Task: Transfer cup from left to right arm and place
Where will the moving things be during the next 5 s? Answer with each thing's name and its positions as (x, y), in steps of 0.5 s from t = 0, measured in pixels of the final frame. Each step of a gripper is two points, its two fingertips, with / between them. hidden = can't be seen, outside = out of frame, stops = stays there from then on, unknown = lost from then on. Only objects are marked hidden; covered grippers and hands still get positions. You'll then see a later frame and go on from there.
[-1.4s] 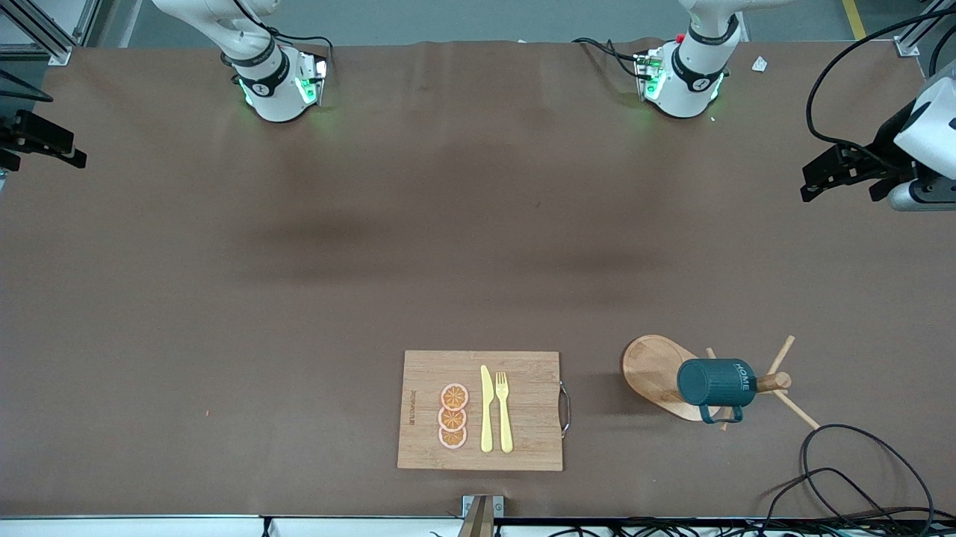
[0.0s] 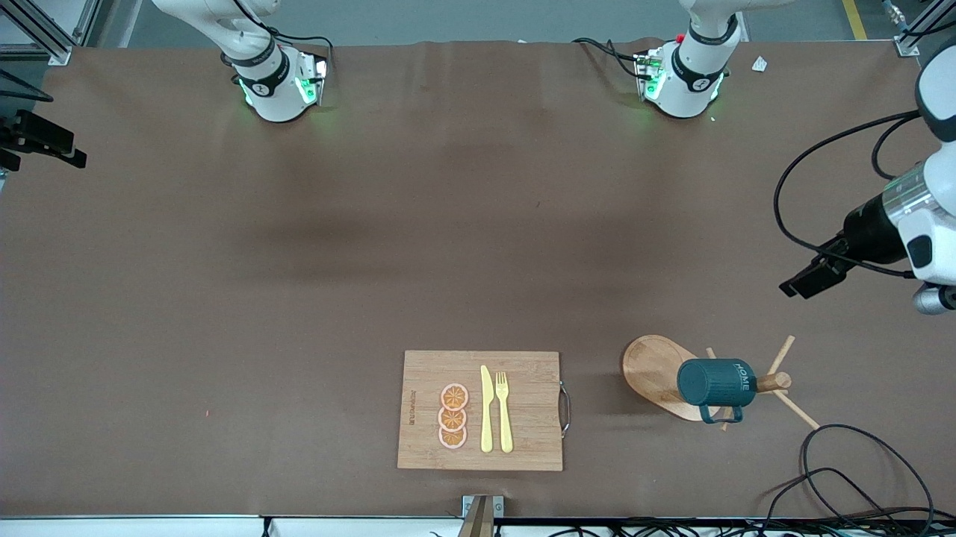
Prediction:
robot's left gripper: (785, 291)/(818, 256) (771, 346)/(764, 293) (771, 390)/(741, 339) (738, 401)/(711, 353) (730, 402)/(705, 355) (726, 406)/(701, 360) (722, 408)/(698, 365) (723, 410)/(700, 369) (728, 415)/(703, 373) (721, 421)/(696, 378) (709, 420)/(686, 377)

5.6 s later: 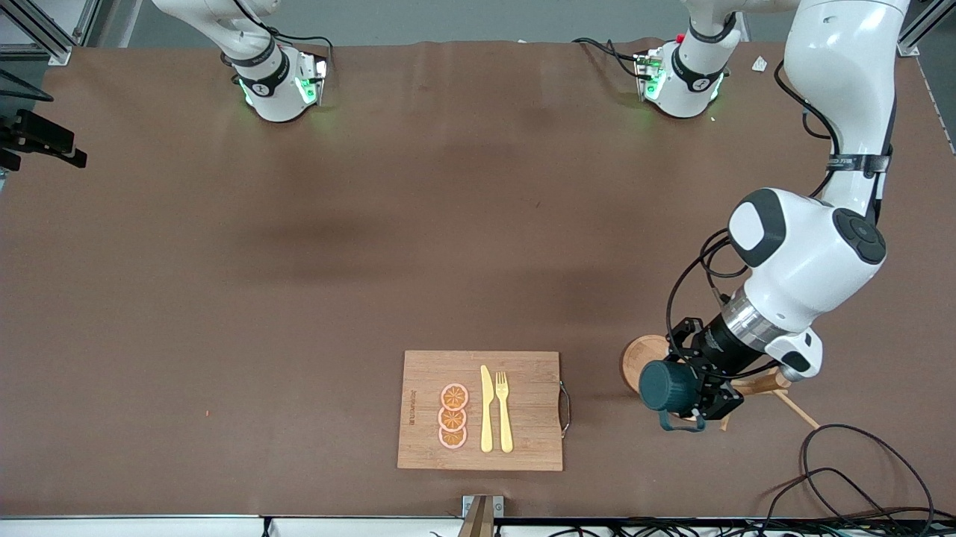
dark teal mug: (674, 391) (633, 377) (589, 360) (543, 344) (470, 309) (431, 292) (426, 294) (429, 288) (437, 283) stops
robot's left gripper: (683, 415)/(663, 371) (640, 403)/(626, 360) (590, 385)/(593, 346) (527, 356)/(551, 330) (447, 310)/(486, 302) (413, 290)/(452, 296) (412, 297)/(448, 305) (415, 295)/(450, 303) (420, 288)/(458, 295) (432, 276)/(469, 283) (449, 246)/(487, 246)
robot's right gripper: (21, 165)/(83, 162) (18, 166)/(80, 164) (16, 180)/(78, 179) (62, 233)/(116, 233) (113, 259)/(159, 262) (134, 283)/(179, 286) (195, 277)/(240, 286) (241, 279)/(283, 290) (288, 275)/(328, 287) (307, 277)/(347, 288) (347, 269)/(386, 282)

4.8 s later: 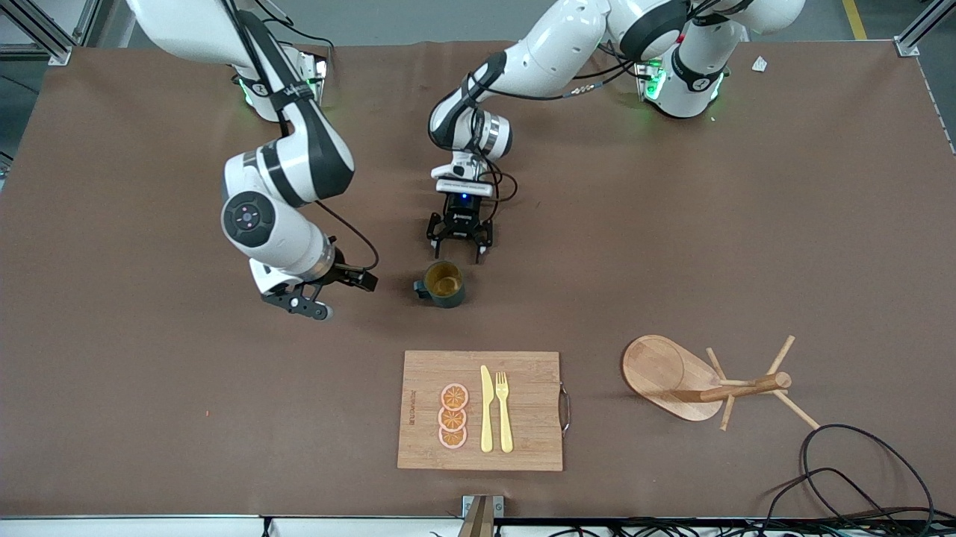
dark teal mug: (442, 283) (442, 283) (442, 283) (442, 283) (443, 283) (411, 299) (339, 311) (276, 307) (233, 292) (218, 283) (211, 278)
robot's left gripper: (438, 258)/(475, 262) (467, 238)/(503, 230) (502, 235)/(535, 215) (551, 269)/(585, 240) (598, 283)/(638, 249) (651, 277)/(702, 248) (730, 260)/(791, 245) (755, 228)/(821, 220) (801, 189)/(869, 190) (798, 175)/(865, 176) (798, 176)/(865, 177)
robot's right gripper: (328, 274)/(368, 286) (370, 260)/(406, 278) (394, 255)/(426, 278) (410, 255)/(439, 278) (429, 261)/(438, 269) (409, 276)/(411, 277) (328, 295)/(329, 297) (267, 288)/(267, 289) (217, 277)/(217, 279) (202, 263)/(202, 265) (190, 256)/(195, 267)

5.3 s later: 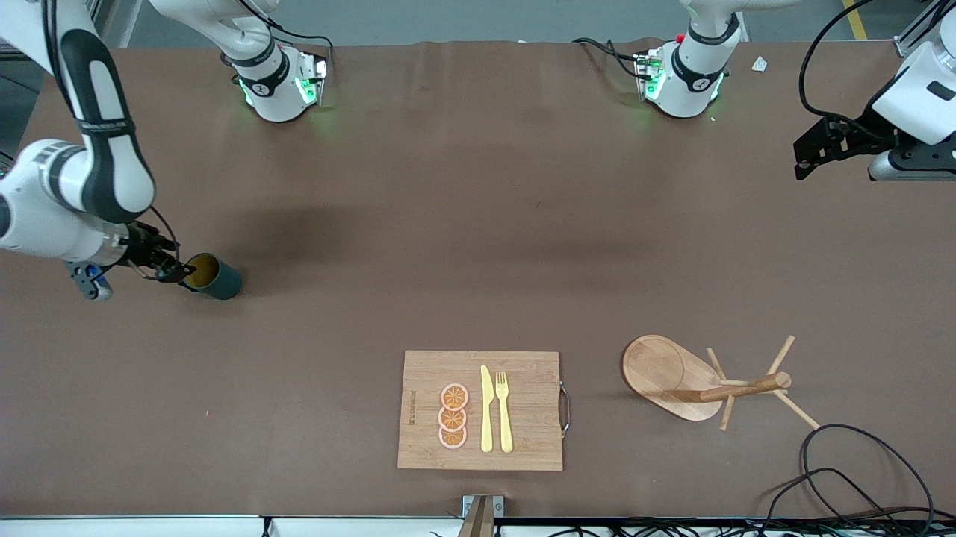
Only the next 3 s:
robot's left gripper: (799, 176)/(866, 177) (810, 178)/(878, 177) (812, 178)/(879, 178) (818, 181)/(886, 179) (829, 181)/(897, 179) stops
robot's right gripper: (176, 248)/(191, 269) (106, 250)/(146, 261) (49, 231)/(104, 235) (19, 220)/(78, 224) (27, 215)/(86, 220) (42, 205)/(100, 211) (27, 168)/(88, 172)

